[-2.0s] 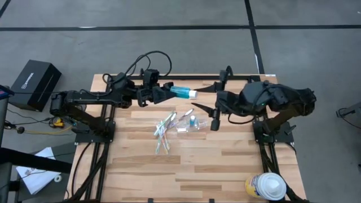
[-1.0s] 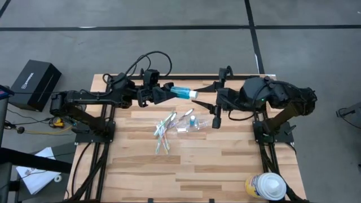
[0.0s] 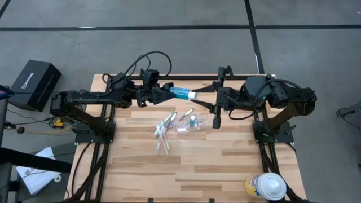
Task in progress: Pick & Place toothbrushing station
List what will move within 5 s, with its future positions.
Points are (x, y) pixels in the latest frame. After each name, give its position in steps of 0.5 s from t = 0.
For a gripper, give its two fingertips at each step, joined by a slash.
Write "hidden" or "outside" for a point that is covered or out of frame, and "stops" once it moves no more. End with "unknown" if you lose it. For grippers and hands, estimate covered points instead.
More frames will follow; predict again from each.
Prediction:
blue mouthwash bottle: (183, 94) (183, 93) (182, 92) (187, 95) (194, 103) hidden hidden hidden hidden hidden (192, 120)
robot's left gripper: (178, 93)/(176, 94) (178, 93)/(175, 94) (180, 92)/(173, 95) (178, 85)/(174, 88) (177, 74)/(175, 77) (176, 74)/(174, 77) (167, 74)/(164, 77) (146, 69)/(144, 73) (150, 68)/(148, 72) (153, 67)/(152, 71) (154, 67)/(152, 71)
robot's right gripper: (191, 100)/(192, 92) (191, 99)/(191, 94) (191, 96)/(191, 91) (196, 95)/(196, 90) (202, 105)/(202, 101) (193, 110)/(193, 106) (181, 117)/(182, 114) (193, 118)/(194, 115) (195, 114)/(197, 111) (191, 117)/(192, 114) (191, 117)/(192, 114)

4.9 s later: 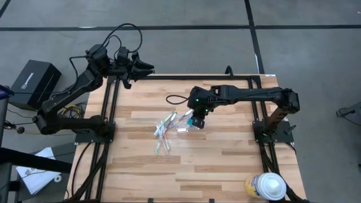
robot's left gripper: (154, 67)/(153, 71) (154, 67)/(152, 71) (153, 67)/(152, 71) (153, 67)/(152, 71) (153, 67)/(152, 71) (153, 67)/(152, 71) (153, 68)/(152, 72) (153, 68)/(152, 72) (158, 77)/(158, 81) (153, 107)/(156, 110) (149, 124)/(153, 127)
robot's right gripper: (191, 117)/(192, 115) (191, 115)/(192, 112) (192, 117)/(193, 115) (190, 120)/(191, 118) (190, 123)/(191, 121) (189, 123)/(190, 121) (186, 124)/(188, 118) (181, 119)/(183, 114) (169, 88)/(170, 83) (200, 57)/(201, 51) (209, 50)/(210, 44)

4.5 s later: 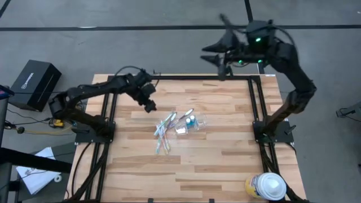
green wrapped toothbrush: (164, 123) (164, 123) (164, 123) (164, 123) (164, 123) (163, 122) (163, 120) (164, 114) (168, 105) (168, 98) (168, 99)
robot's left gripper: (153, 107)/(156, 110) (149, 124)/(153, 127) (150, 127)/(154, 130) (153, 131)/(157, 133) (158, 136)/(159, 137) (161, 131)/(161, 131) (150, 139)/(150, 139) (153, 129)/(153, 129) (158, 118)/(158, 118) (157, 110)/(157, 110) (156, 113)/(156, 113)
robot's right gripper: (200, 57)/(201, 51) (209, 50)/(210, 44) (201, 55)/(202, 49) (200, 55)/(201, 50) (198, 56)/(198, 51) (198, 55)/(198, 50) (197, 53)/(198, 47) (193, 56)/(194, 50) (178, 84)/(177, 78) (172, 99)/(170, 93) (167, 100)/(166, 94)

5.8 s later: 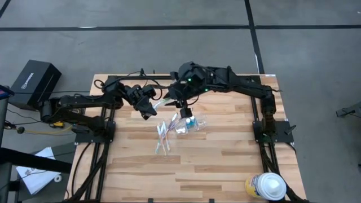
green wrapped toothbrush: (168, 99) (168, 99) (166, 96) (169, 82) (189, 85) (209, 88) (216, 94) (206, 104) (200, 104) (198, 104) (198, 108)
robot's left gripper: (156, 113)/(156, 113) (156, 113)/(155, 113) (157, 109)/(156, 107) (156, 102)/(152, 98) (149, 82)/(145, 82) (147, 75)/(143, 76) (147, 75)/(143, 76) (148, 78)/(145, 78) stops
robot's right gripper: (166, 104)/(164, 98) (163, 101)/(163, 98) (165, 96)/(165, 96) (176, 82)/(176, 82) (194, 56)/(194, 56) (222, 65)/(222, 65) (217, 93)/(218, 92) (203, 103)/(204, 103) (199, 102)/(199, 102) (197, 103)/(197, 103) (196, 108)/(196, 108)

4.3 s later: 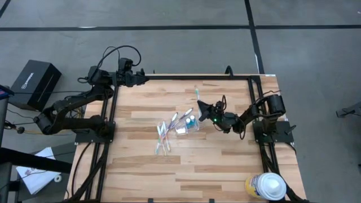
green wrapped toothbrush: (199, 102) (198, 106) (198, 110) (197, 114) (196, 117) stops
robot's left gripper: (149, 78)/(146, 79) (149, 78)/(146, 78) (149, 78)/(146, 78) (149, 78)/(146, 79) (149, 79)/(146, 79) (150, 78)/(147, 79) (158, 85)/(156, 88) (158, 99)/(159, 102) (160, 122)/(163, 124) (163, 133)/(167, 135) (162, 134)/(166, 136)
robot's right gripper: (198, 101)/(198, 101) (196, 106)/(196, 106) (197, 110)/(197, 110) (196, 111)/(198, 110) (195, 114)/(197, 112) (206, 100)/(206, 96) (206, 75)/(208, 70) (215, 59)/(218, 53) (214, 58)/(216, 52) stops

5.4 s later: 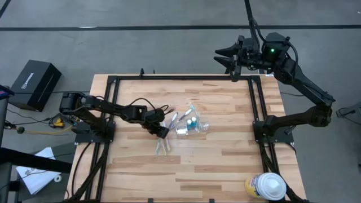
purple wrapped toothbrush: (170, 125) (170, 125) (171, 121) (170, 102) (170, 84) (168, 85) (165, 87) (164, 86) stops
robot's left gripper: (162, 135)/(165, 136) (162, 136)/(165, 138) (164, 139)/(164, 139) (168, 111)/(168, 111) (166, 93)/(166, 93) (164, 88)/(164, 88) (162, 91)/(162, 91) (160, 88)/(160, 88) stops
robot's right gripper: (213, 58)/(215, 52) (213, 60)/(214, 55) (213, 60)/(214, 55) (213, 61)/(214, 55) (197, 69)/(198, 62) (177, 79)/(177, 72) (167, 88)/(166, 81) (171, 88)/(170, 81) (171, 88)/(170, 81) (167, 87)/(166, 79) (167, 85)/(166, 78)

